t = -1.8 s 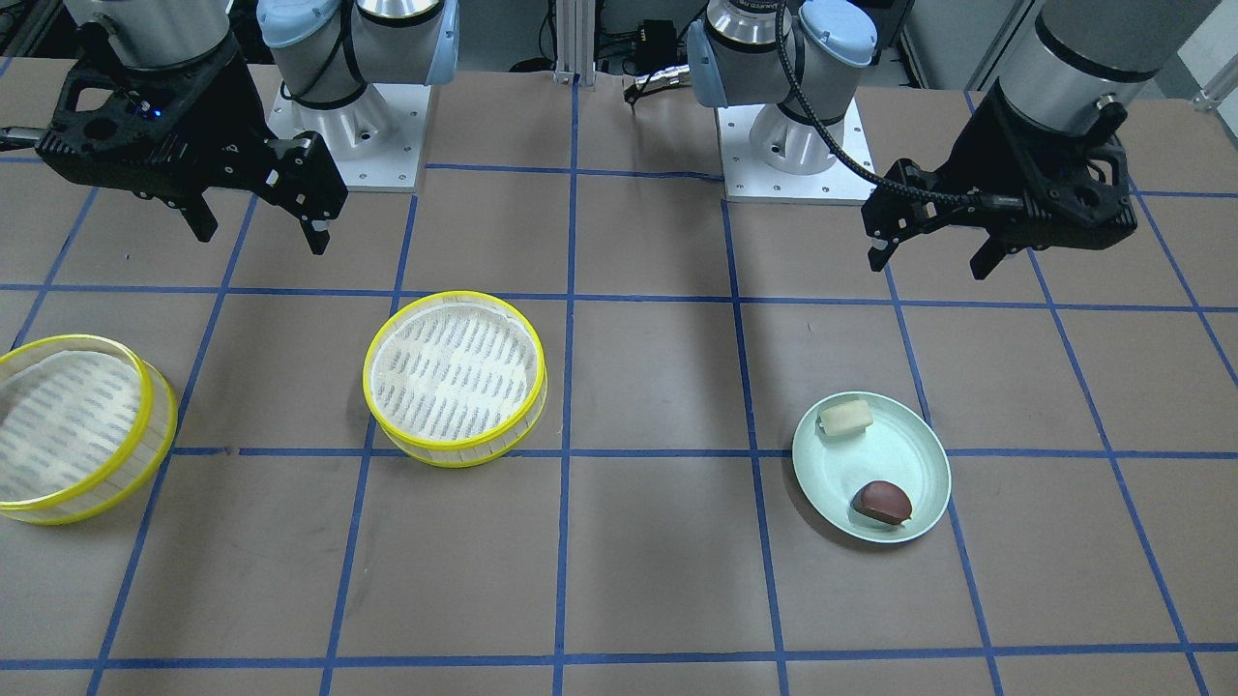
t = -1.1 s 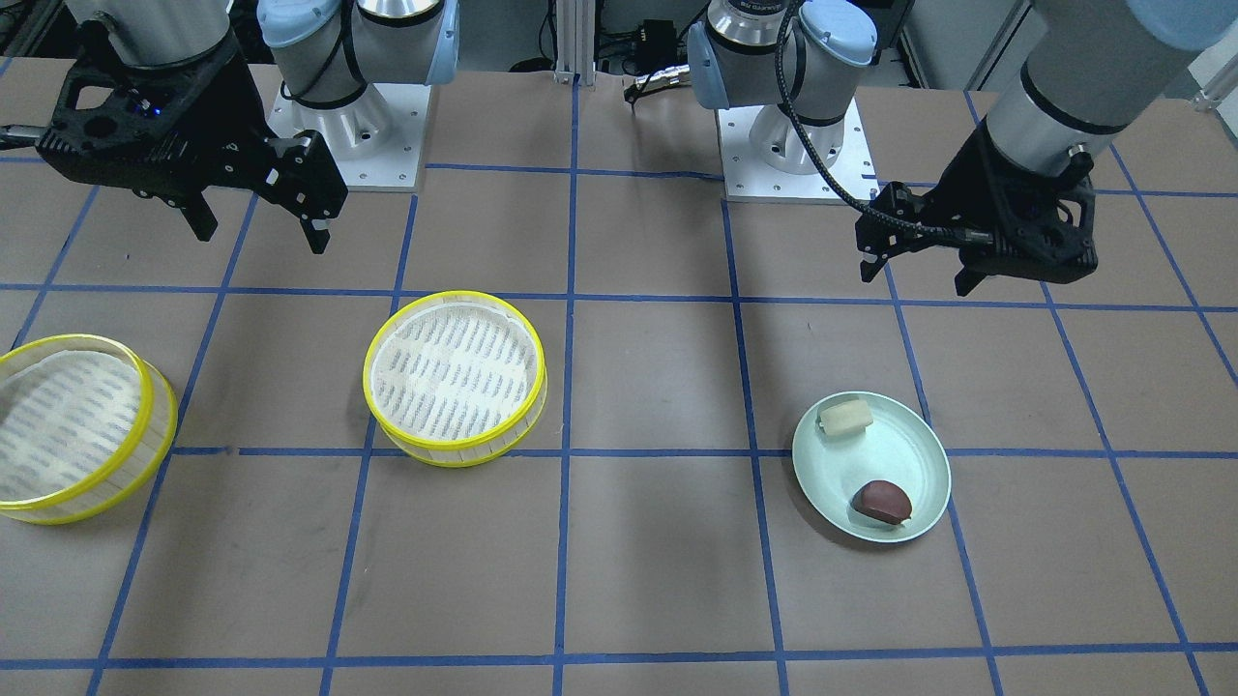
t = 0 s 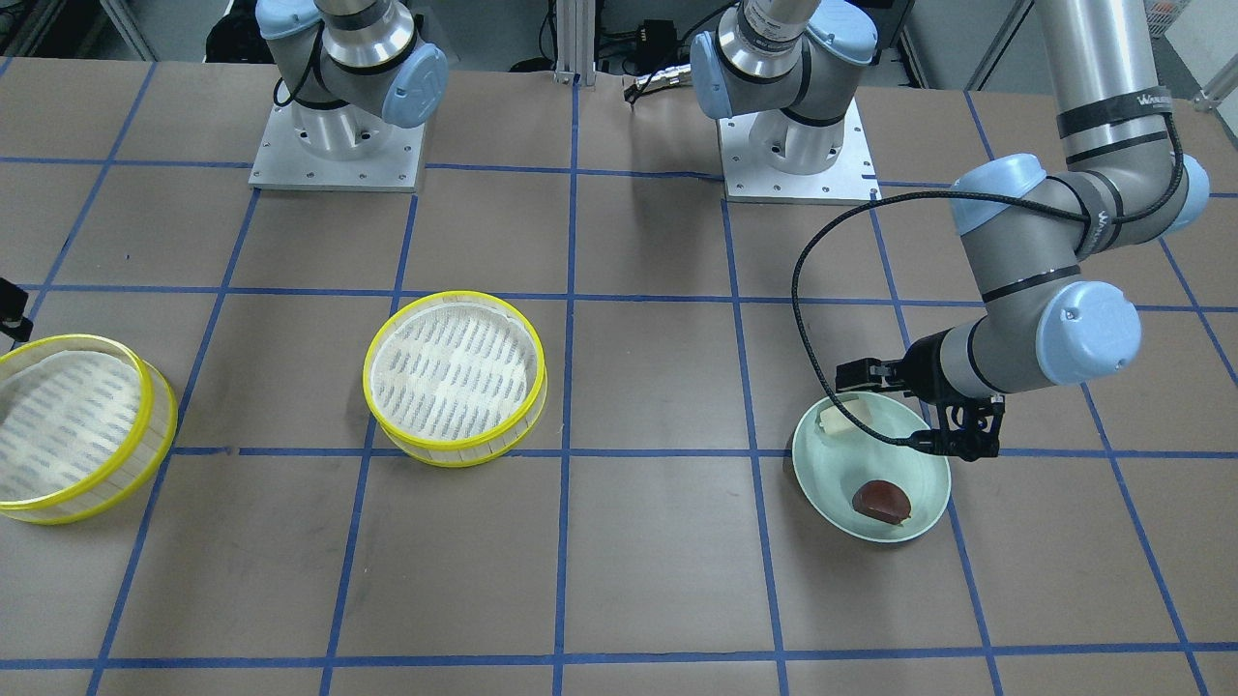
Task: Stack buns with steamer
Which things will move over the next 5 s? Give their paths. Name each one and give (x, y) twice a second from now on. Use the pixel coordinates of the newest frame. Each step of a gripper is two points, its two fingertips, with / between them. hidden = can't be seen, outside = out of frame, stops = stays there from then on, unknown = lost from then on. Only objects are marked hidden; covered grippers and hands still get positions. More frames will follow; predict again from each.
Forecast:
pale cream bun: (843, 418) (856, 419) (869, 420) (847, 414) (715, 381) (583, 349) (477, 325) (482, 337) (487, 350) hidden hidden
yellow-rimmed steamer tier: (72, 427) (69, 424) (67, 422) (71, 416) (96, 401) (120, 385) (157, 372) (250, 366) (342, 360) (435, 361) (449, 357)
robot's left gripper: (900, 389)/(838, 386) (885, 404)/(829, 404) (857, 404)/(843, 404) (877, 401)/(870, 402) (717, 356)/(712, 356) (529, 330)/(524, 329) (483, 320)/(478, 319) (501, 323)/(455, 325) (630, 351)/(552, 358) (798, 364)/(713, 363) (960, 398)/(874, 383)
robot's right gripper: (28, 327)/outside outside outside outside outside outside (41, 364)/(34, 364) (109, 351)/(101, 351) (238, 337)/(231, 337) (350, 345)/(344, 345) (360, 343)/(354, 343)

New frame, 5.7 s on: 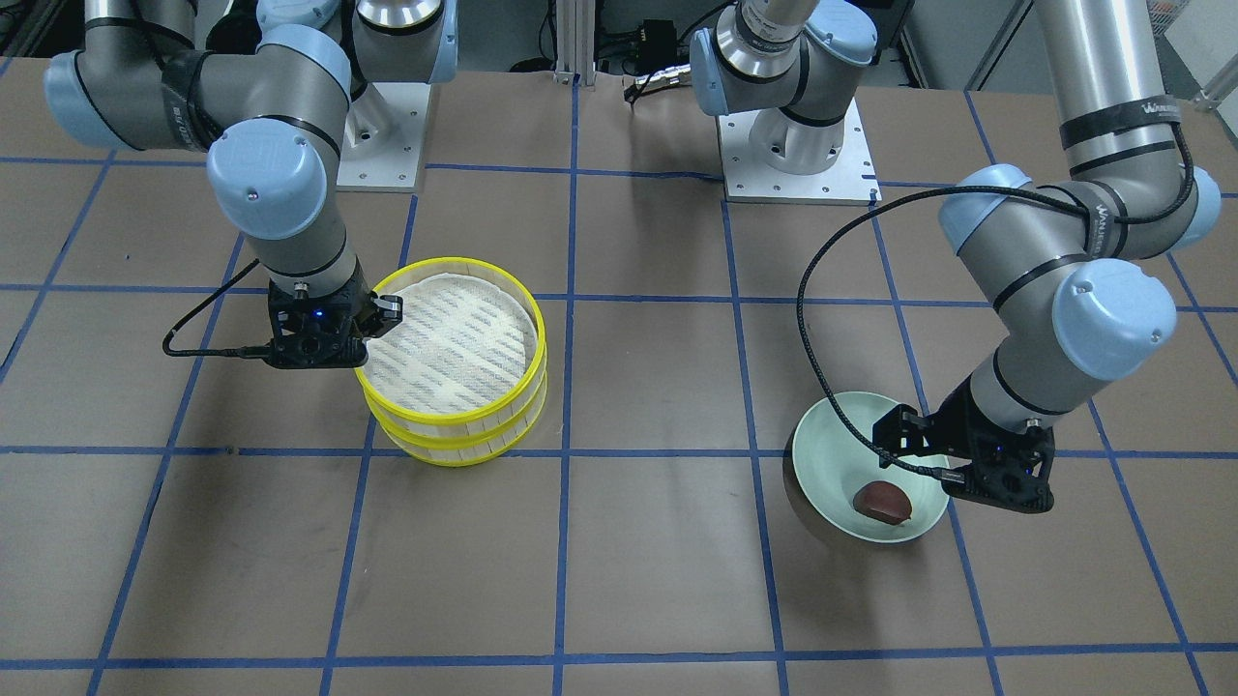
dark brown bun: (882, 503) (882, 503) (882, 503) (879, 493) (868, 454) (775, 398) (667, 338) (586, 304) (554, 314) (521, 325) (499, 333)
robot's left gripper: (960, 477)/(883, 461) (919, 498)/(858, 483) (903, 502)/(848, 487) (892, 500)/(875, 496) (871, 452)/(857, 450) (841, 365)/(829, 364) (704, 310)/(691, 309) (561, 293)/(550, 290) (506, 307)/(493, 303) (527, 316)/(466, 302) (583, 317)/(502, 303)
robot's right gripper: (360, 341)/(354, 341) (355, 345)/(348, 345) (355, 345)/(347, 346) (367, 337)/(294, 337) (313, 258)/(206, 252) (297, 224)/(187, 210) stops

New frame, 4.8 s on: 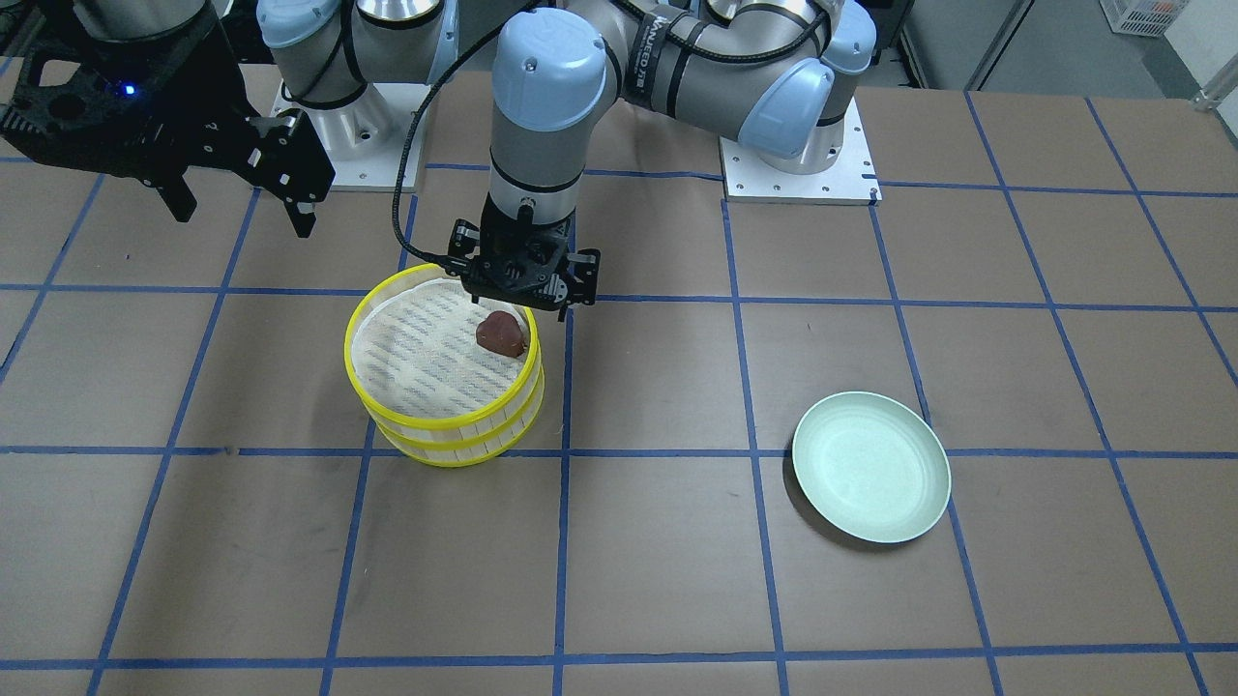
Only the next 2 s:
robot's left gripper: (556, 315)/(478, 298) (678, 319)/(587, 310) (858, 310)/(762, 305) (930, 276)/(834, 272) (933, 267)/(837, 264)

